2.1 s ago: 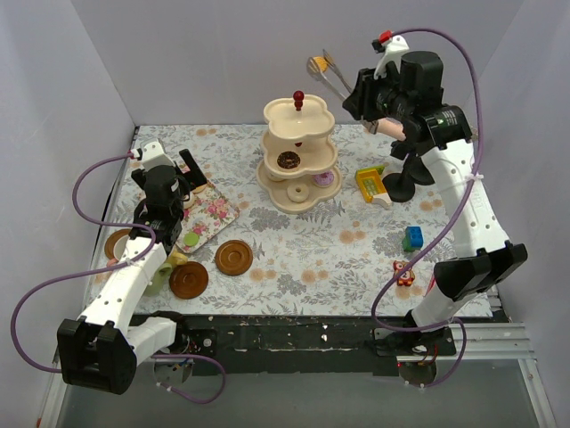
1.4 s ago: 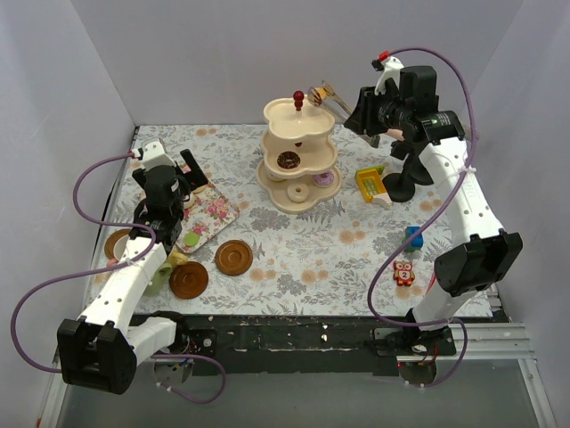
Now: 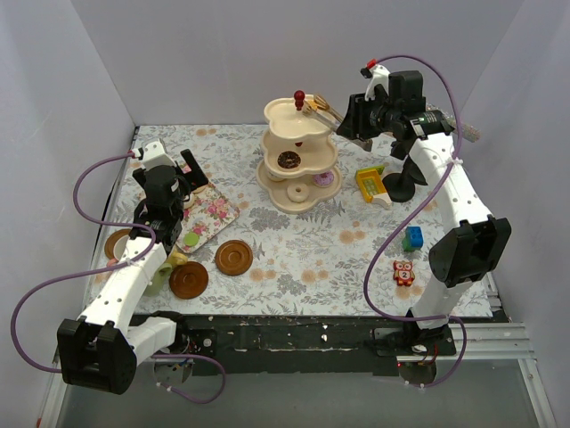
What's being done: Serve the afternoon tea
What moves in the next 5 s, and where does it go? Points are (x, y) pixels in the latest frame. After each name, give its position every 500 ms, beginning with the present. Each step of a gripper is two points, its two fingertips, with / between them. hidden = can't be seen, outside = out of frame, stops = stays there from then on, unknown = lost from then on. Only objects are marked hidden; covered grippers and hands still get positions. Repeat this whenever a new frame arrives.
metal tongs: (338, 121) (339, 115) (352, 109) (310, 126) (256, 162) (235, 196) (223, 212) (219, 212) (216, 211) stops
robot's left gripper: (166, 176)/(197, 164) (166, 176)/(198, 164) (167, 176)/(198, 164) (167, 179)/(198, 167) (146, 176)/(178, 161) (149, 178)/(181, 163) (153, 178)/(185, 164) stops
robot's right gripper: (338, 131)/(349, 128) (341, 124)/(352, 121) (357, 121)/(367, 119) (309, 136)/(317, 130) (265, 175)/(273, 169) (236, 212)/(244, 204) (231, 228)/(239, 221) (230, 227)/(239, 222) (221, 219)/(230, 213) (219, 219)/(227, 214) (219, 219)/(225, 215)

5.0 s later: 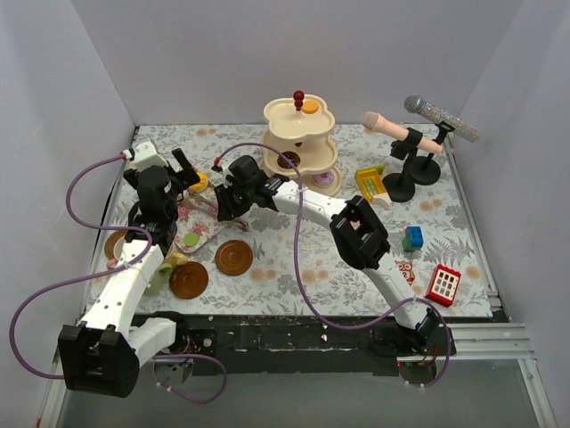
metal tongs: (214, 209) (227, 214) (242, 213) (275, 191) (307, 164) (318, 154) (320, 154) stops
white sprinkled donut: (183, 195) (191, 199) (205, 194) (239, 160) (272, 123) (283, 111) (286, 113) (287, 114) (287, 117) (288, 121) (289, 123)
robot's right gripper: (219, 219)/(225, 215) (234, 224)/(239, 220) (249, 224)/(255, 220) (285, 204)/(292, 200) (315, 177)/(323, 174) (323, 165)/(331, 162) (327, 163)/(335, 161) (327, 165)/(335, 163) (327, 165)/(335, 163) (325, 166)/(336, 163) (329, 164)/(341, 161)

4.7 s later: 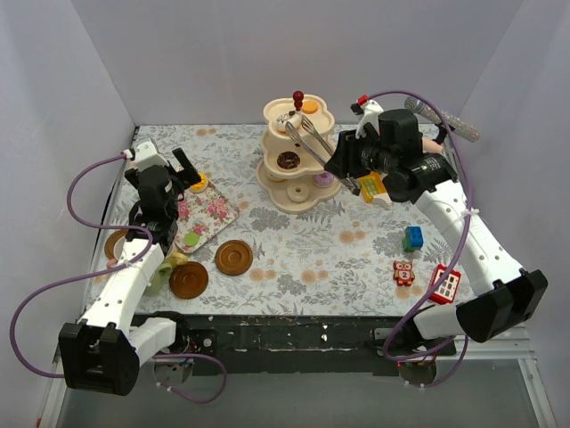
metal tongs: (322, 155) (326, 151) (291, 166) (250, 193) (236, 207) (230, 206) (225, 201) (222, 200) (221, 202) (219, 201) (219, 197)
robot's left gripper: (157, 175)/(189, 161) (158, 175)/(189, 161) (156, 175)/(188, 161) (145, 177)/(176, 161) (148, 177)/(180, 161) stops
robot's right gripper: (326, 166)/(337, 163) (332, 163)/(344, 159) (299, 170)/(308, 165) (251, 207)/(260, 201) (242, 222)/(250, 216) (234, 214)/(243, 208) (231, 213)/(240, 208) (229, 214)/(238, 208) (226, 214)/(235, 208) (222, 213)/(232, 206) (222, 212)/(229, 207)

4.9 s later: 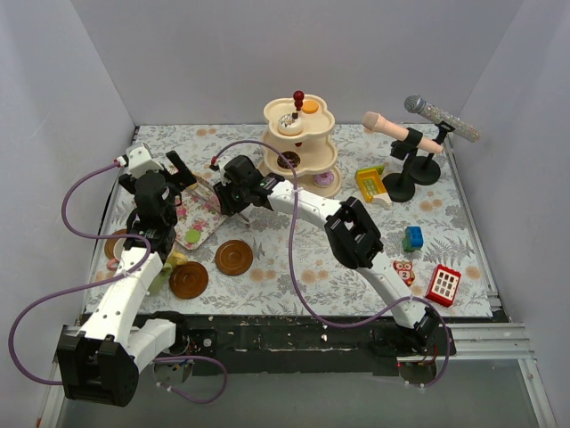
metal tongs: (218, 198) (221, 194) (239, 199) (277, 197) (308, 183) (330, 166) (352, 150) stops
yellow iced donut: (189, 180) (189, 173) (203, 175) (237, 166) (268, 147) (293, 129) (317, 111) (319, 115) (318, 117) stops
robot's right gripper: (222, 212)/(229, 207) (228, 209)/(234, 204) (246, 214)/(253, 208) (281, 210)/(288, 204) (333, 191)/(342, 186) (360, 169)/(370, 166) (358, 161)/(366, 159) stops

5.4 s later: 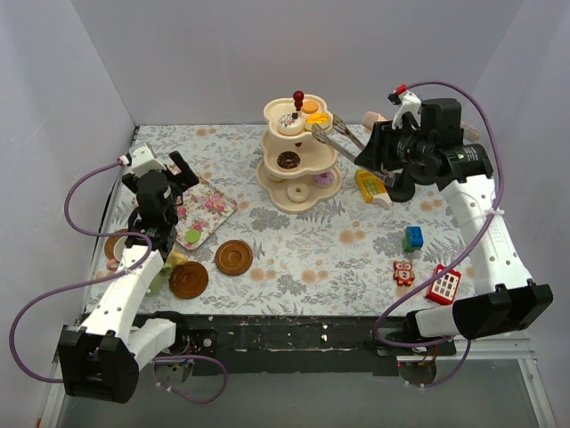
metal tongs: (352, 150) (356, 148) (359, 147) (361, 148) (359, 151) (360, 149) (361, 147) (361, 145) (361, 143) (348, 147) (325, 156)
red iced donut: hidden hidden hidden (151, 192) (151, 192) (151, 192) (154, 190) (160, 186) (166, 182) (174, 180) (183, 179)
white striped donut: hidden hidden hidden hidden hidden hidden hidden hidden (188, 170) (194, 171) (204, 173)
robot's left gripper: (154, 177)/(185, 162) (164, 182)/(194, 167) (188, 186)/(216, 173) (195, 190)/(221, 178) (196, 191)/(222, 179) (197, 192)/(223, 180) (202, 191)/(226, 178) (204, 189)/(219, 183) (215, 188)/(222, 187) (233, 201)/(237, 201) (240, 210)/(253, 209)
robot's right gripper: (356, 160)/(369, 157) (359, 157)/(372, 154) (365, 147)/(372, 145) (362, 159)/(369, 157) (361, 159)/(367, 157) (359, 159)/(365, 158) (366, 154)/(373, 152) stops

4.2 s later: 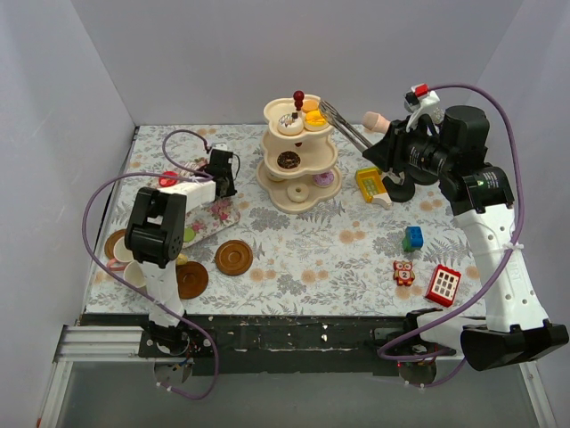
metal tongs: (361, 143) (338, 151) (315, 160) (292, 168) (266, 183) (253, 185) (247, 185) (247, 187) (243, 189) stops
floral tray: (194, 207) (199, 207) (205, 207) (210, 208) stops
red iced donut: (168, 180) (178, 180) (188, 179) (198, 178) stops
white striped donut: (188, 170) (199, 172) (209, 174) (220, 176) (220, 176) (220, 176) (220, 176) (220, 176) (219, 175) (217, 173) (216, 171)
robot's left gripper: (224, 193)/(229, 192) (240, 208)/(244, 207) (234, 198)/(257, 196) (156, 159)/(185, 147) (147, 179)/(174, 163) (149, 178)/(176, 161) stops
robot's right gripper: (364, 151)/(370, 149) (362, 151)/(368, 149) (356, 155)/(361, 152) (297, 177)/(303, 173) (257, 199)/(262, 196) (251, 201)/(260, 197) (251, 193)/(261, 190) (253, 197)/(263, 195) (248, 201)/(258, 198) (246, 200)/(256, 197) (248, 199)/(253, 198)

